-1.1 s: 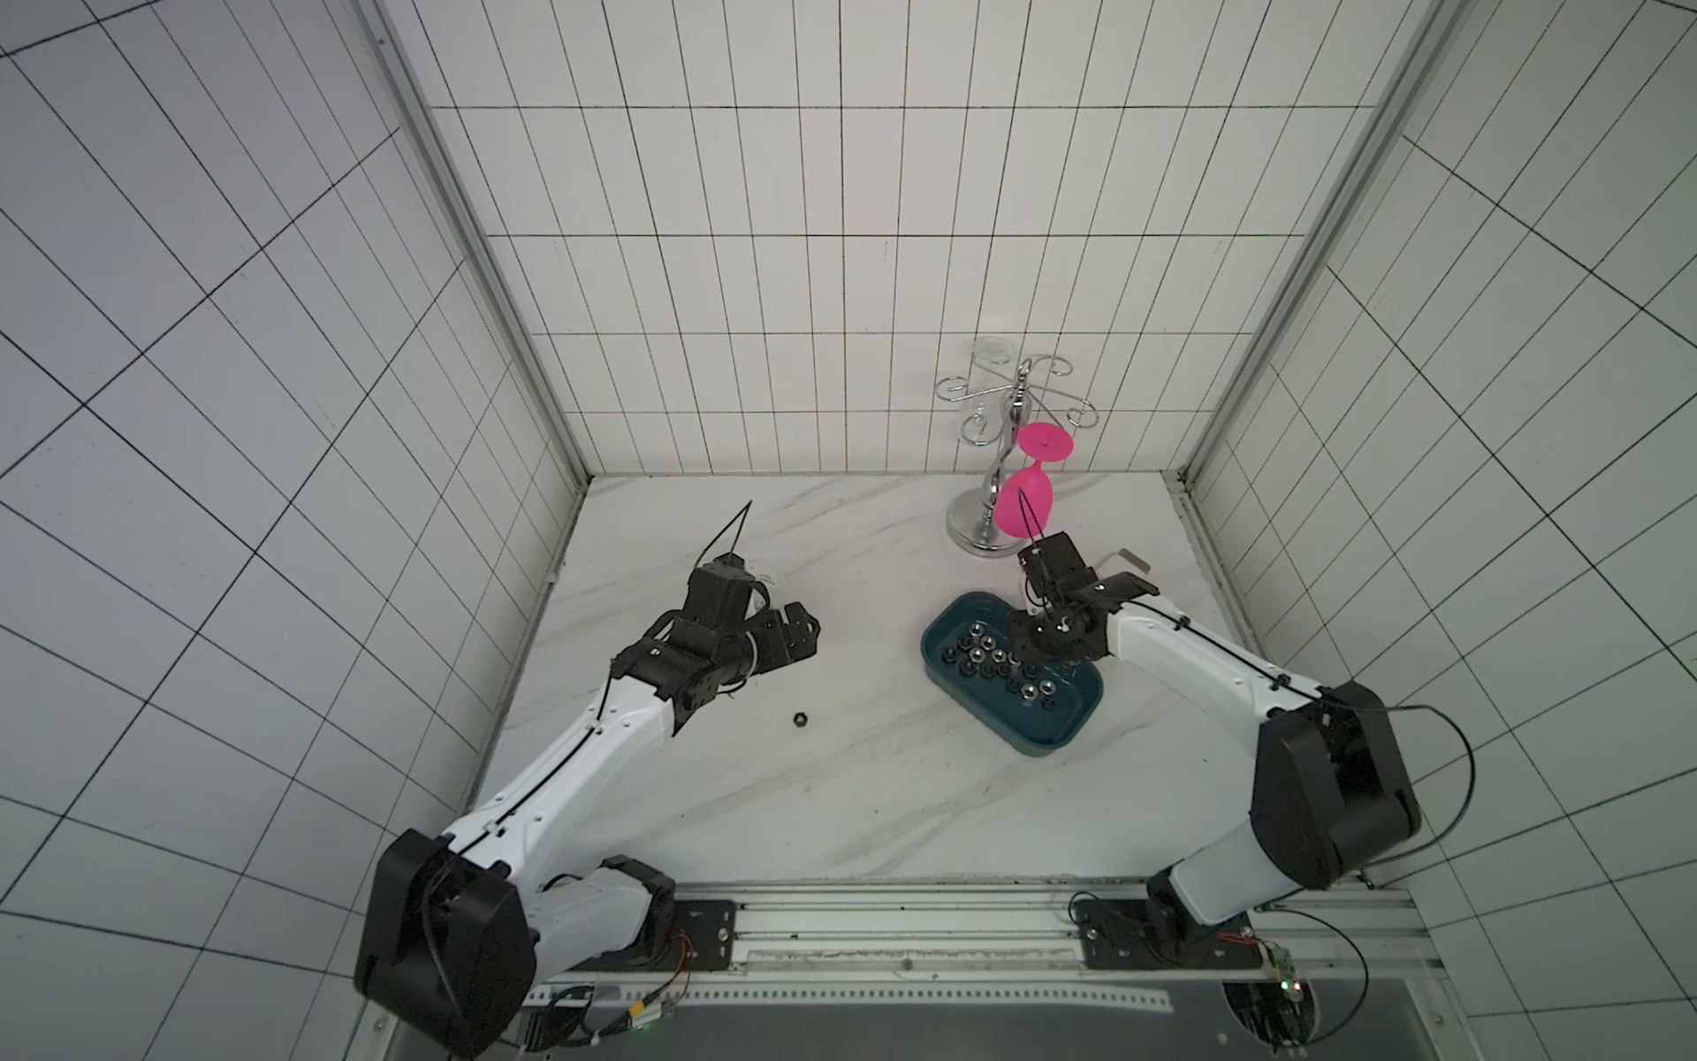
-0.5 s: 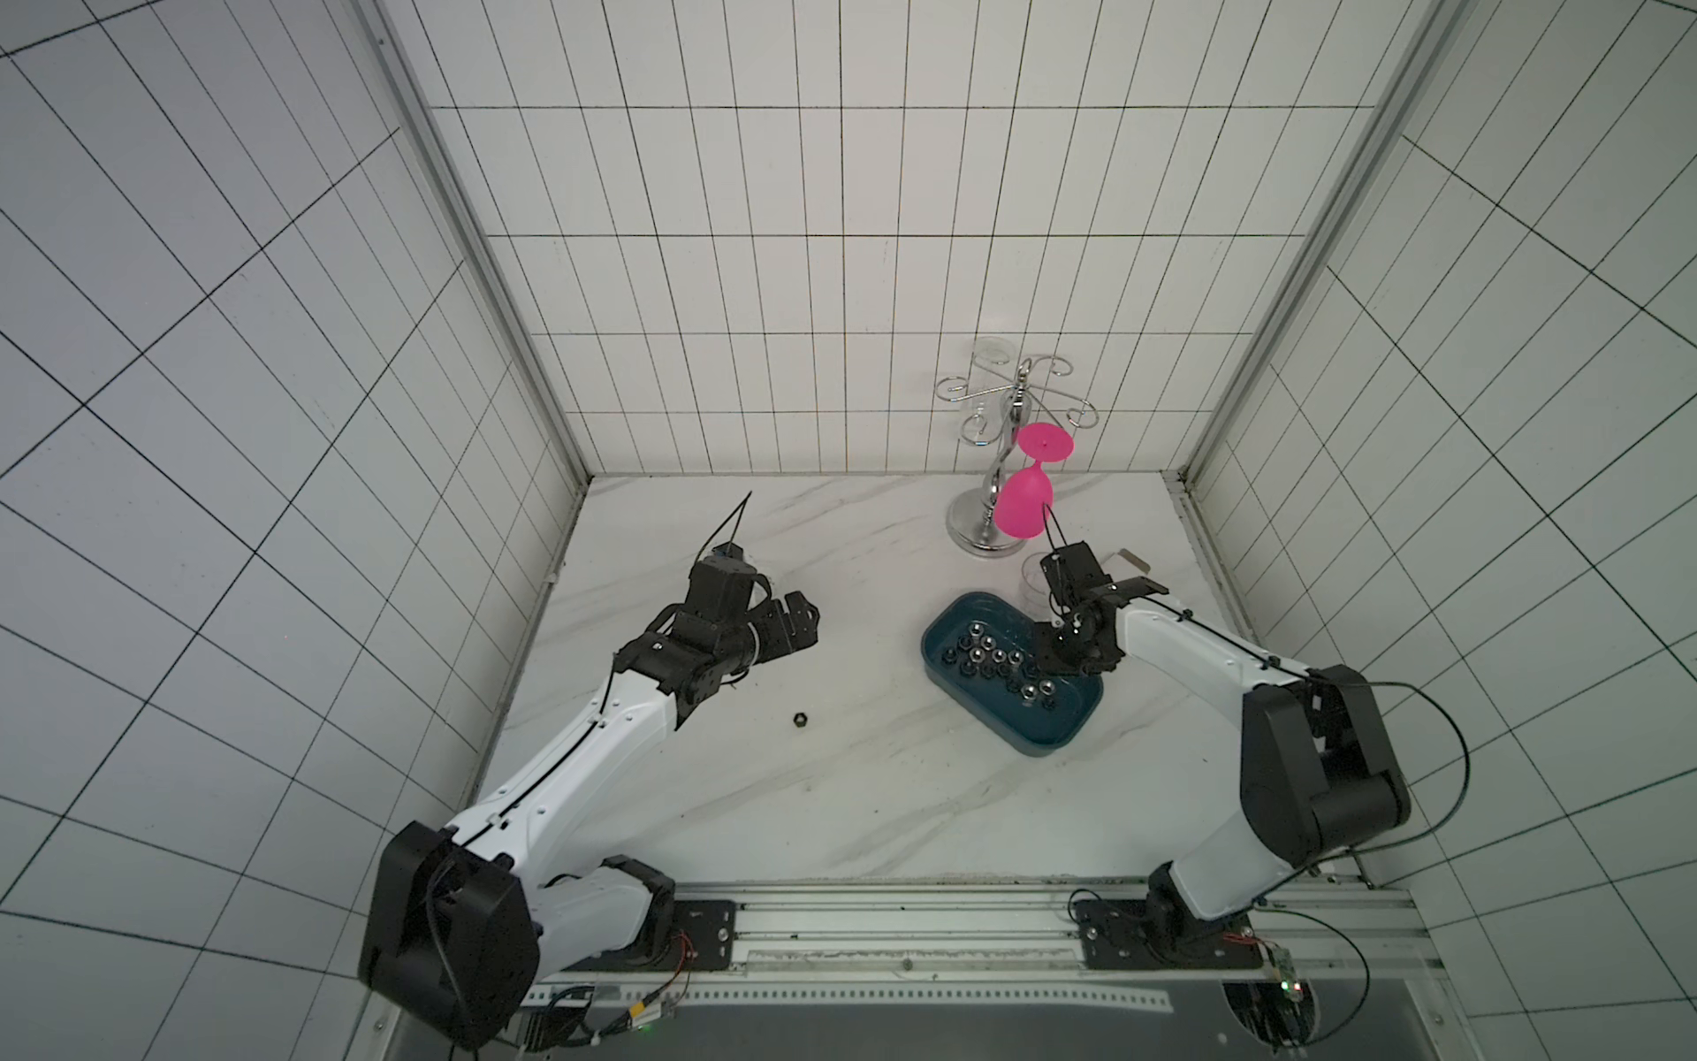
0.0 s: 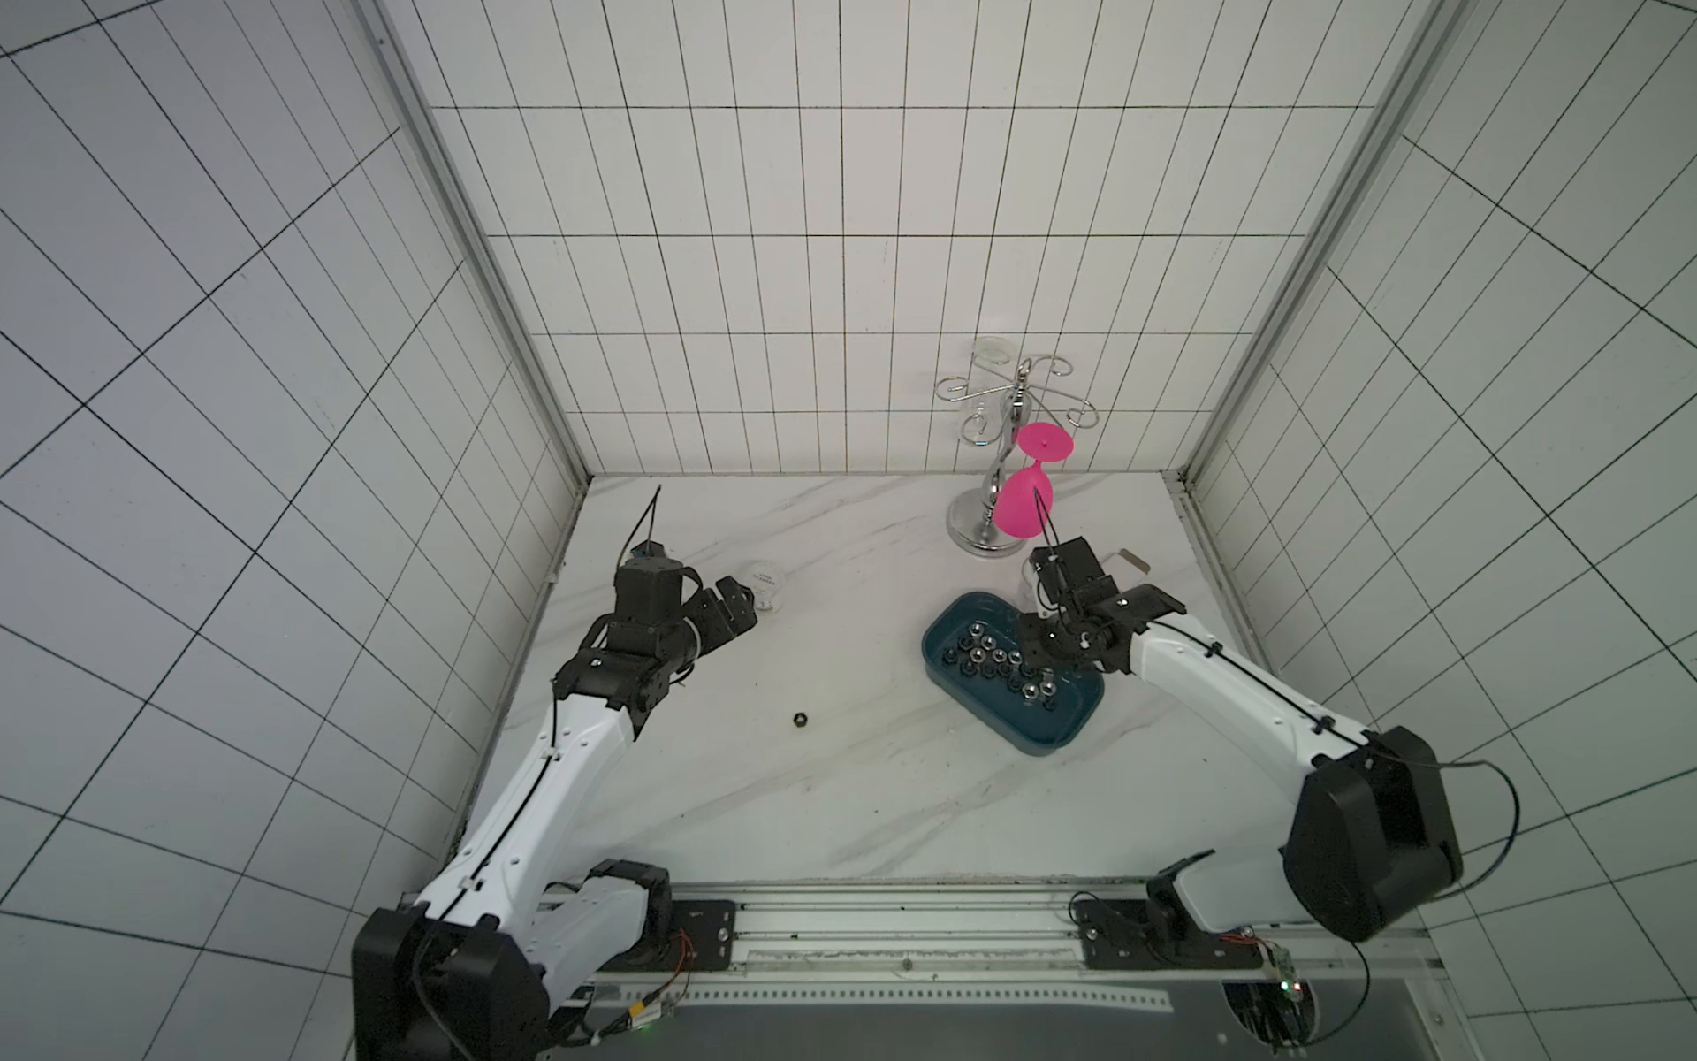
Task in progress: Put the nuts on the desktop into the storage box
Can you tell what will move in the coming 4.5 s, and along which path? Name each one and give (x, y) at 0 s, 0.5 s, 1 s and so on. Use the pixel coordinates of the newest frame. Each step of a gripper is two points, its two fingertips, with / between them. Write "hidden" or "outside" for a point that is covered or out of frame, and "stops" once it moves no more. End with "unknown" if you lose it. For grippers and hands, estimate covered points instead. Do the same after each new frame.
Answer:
small dark metal nut: (801, 719) (801, 719) hidden hidden hidden hidden hidden (1079, 666) stops
robot's left gripper: (694, 626)/(749, 594) (653, 669)/(708, 628) (641, 690)/(699, 649) (641, 689)/(701, 651) (689, 667)/(746, 636) (687, 658)/(744, 627) (681, 647)/(739, 617) (634, 595)/(697, 573) (630, 597)/(692, 580) (642, 617)/(703, 605)
robot's right gripper: (1016, 647)/(1045, 645) (833, 712)/(861, 690) (790, 726)/(812, 705) (809, 721)/(816, 714) (962, 633)/(973, 631) (1031, 657)/(1042, 657) (1037, 659)/(1074, 662) (1079, 594)/(1139, 606) (1123, 605)/(1188, 622) (1113, 624)/(1177, 638)

